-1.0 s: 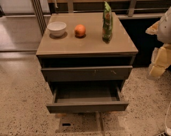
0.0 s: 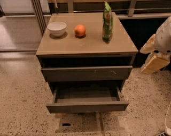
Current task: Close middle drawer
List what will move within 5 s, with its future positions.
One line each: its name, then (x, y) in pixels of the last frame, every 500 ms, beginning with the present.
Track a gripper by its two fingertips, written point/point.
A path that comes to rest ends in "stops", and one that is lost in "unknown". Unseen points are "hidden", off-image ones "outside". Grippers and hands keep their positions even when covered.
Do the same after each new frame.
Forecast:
robot gripper: (140, 52)/(142, 71) (131, 79)/(132, 84) (122, 90)/(123, 92) (123, 95)/(123, 97) (120, 107)/(120, 110) (116, 116)/(117, 120) (115, 119)/(115, 124) (113, 121)/(113, 125) (109, 120)/(110, 124) (107, 118)/(108, 122) (106, 115)/(107, 118)

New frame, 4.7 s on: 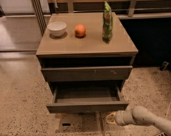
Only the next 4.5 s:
dark gray drawer: (87, 98) (87, 97) (87, 96) (87, 95) (87, 92) (87, 91) (87, 89) stops
robot gripper: (106, 118)/(107, 121) (106, 114)/(107, 116) (107, 109)/(107, 112) (107, 105)/(107, 107) (107, 101)/(107, 103) (106, 99)/(106, 101) (106, 97)/(106, 99) (106, 97)/(106, 99) (106, 99)/(106, 101) (107, 102)/(107, 104)

